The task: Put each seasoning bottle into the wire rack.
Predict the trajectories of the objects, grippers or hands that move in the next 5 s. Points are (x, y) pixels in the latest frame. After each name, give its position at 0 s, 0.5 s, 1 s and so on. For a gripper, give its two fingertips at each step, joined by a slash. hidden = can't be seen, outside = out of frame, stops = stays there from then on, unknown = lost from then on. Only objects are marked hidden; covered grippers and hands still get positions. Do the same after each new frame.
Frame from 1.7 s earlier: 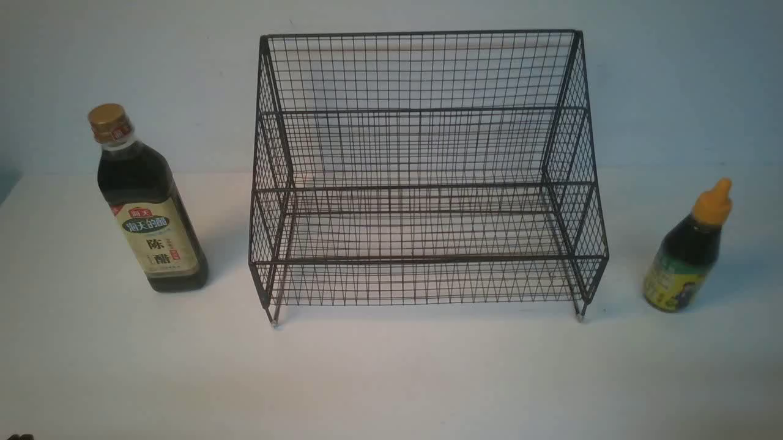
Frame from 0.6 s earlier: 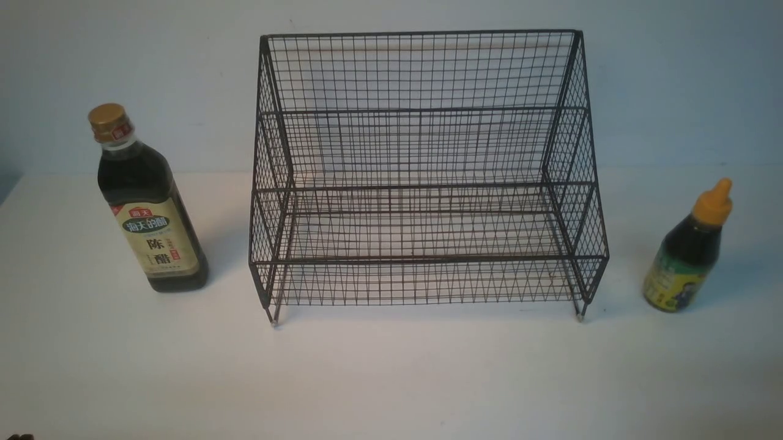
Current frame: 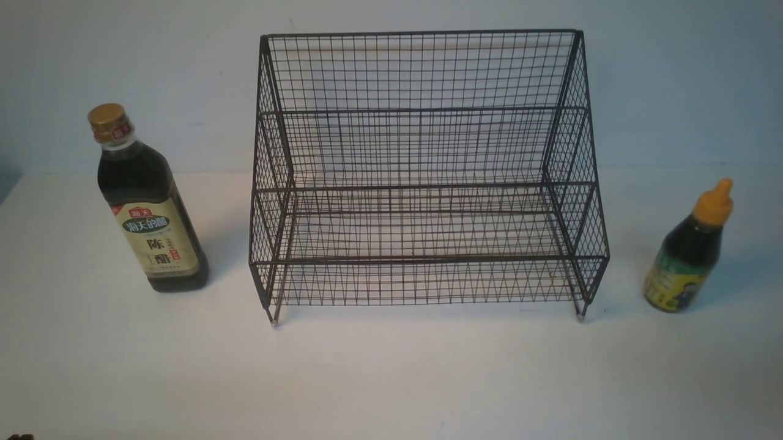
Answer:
small sauce bottle with orange nozzle: (686, 248) (686, 248) (686, 248) (686, 248) (690, 243) (704, 201) (636, 156) (559, 180) (538, 207) (535, 223) (535, 226)
robot's right gripper: outside outside outside (736, 153)/outside (686, 208)/(735, 210) (719, 155)/(753, 153) (635, 64)/(669, 59) (541, 118)/(569, 114) (522, 166)/(548, 160) (510, 174)/(545, 163) (583, 120)/(636, 105)

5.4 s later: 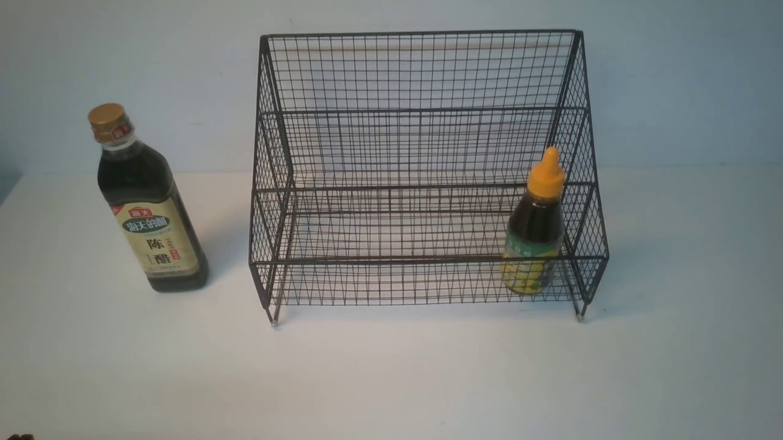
robot's left gripper: outside outside outside outside outside outside outside (19, 434)/(19, 434) outside outside/(8, 152) (23, 106)/(93, 104)

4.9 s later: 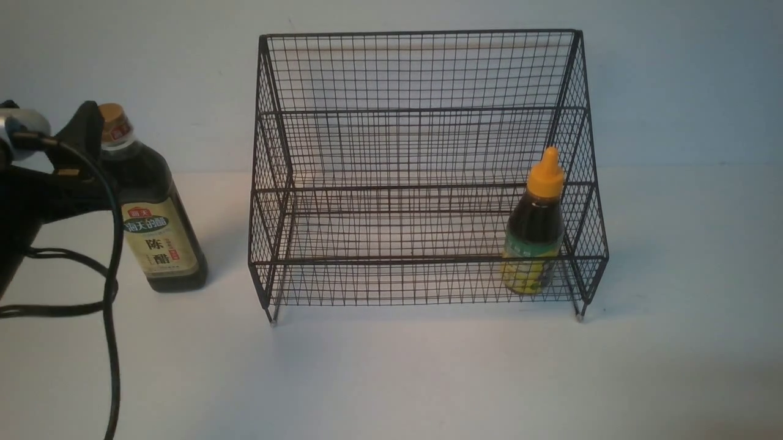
tall vinegar bottle with gold cap: (148, 204) (148, 204) (148, 205) (136, 202) (192, 168) (248, 135) (303, 101) (309, 141) (316, 156) (324, 158) (325, 158)
robot's left gripper: (21, 110)/(89, 110) (63, 96)/(124, 92) (98, 125)/(142, 120) (99, 106)/(132, 106) outside outside outside (299, 68)/(329, 72) (305, 76)/(336, 80) (262, 1)/(320, 11) outside

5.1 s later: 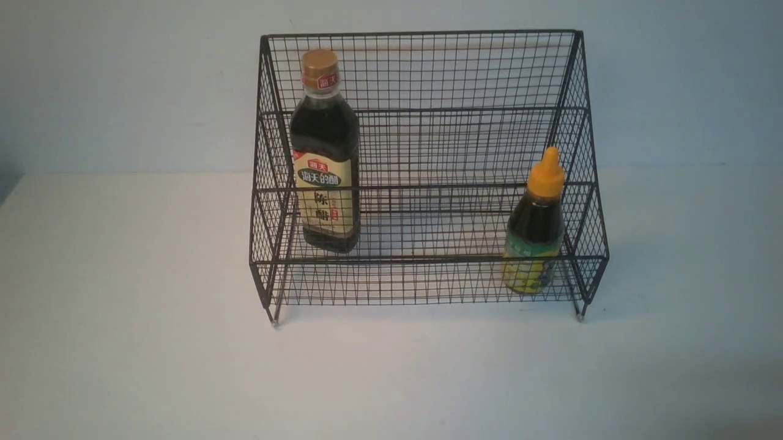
robot's left gripper: outside (128, 132)/(128, 132) (232, 122)/(232, 122) (319, 173)/(319, 173) (334, 183)/(334, 183) (335, 176)/(335, 176) (334, 168)/(334, 168) (340, 183)/(340, 183) (360, 179)/(360, 179) (358, 172)/(358, 172) (358, 160)/(358, 160)

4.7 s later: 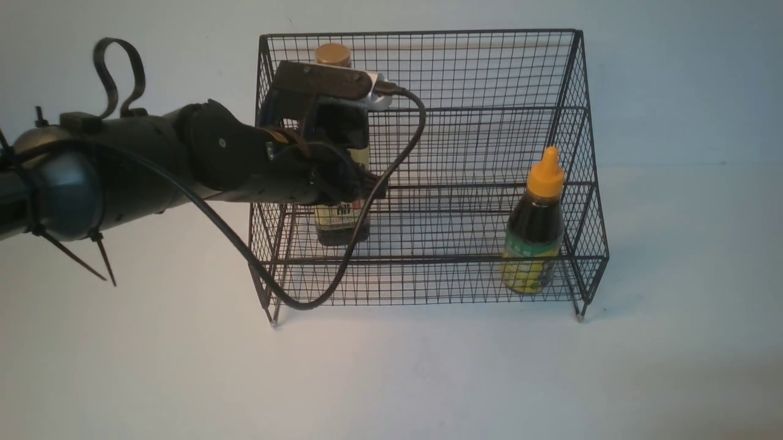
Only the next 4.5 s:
robot's left gripper: (359, 176)/(359, 176) (324, 118)/(324, 118) (138, 135)/(138, 135) outside outside outside stops

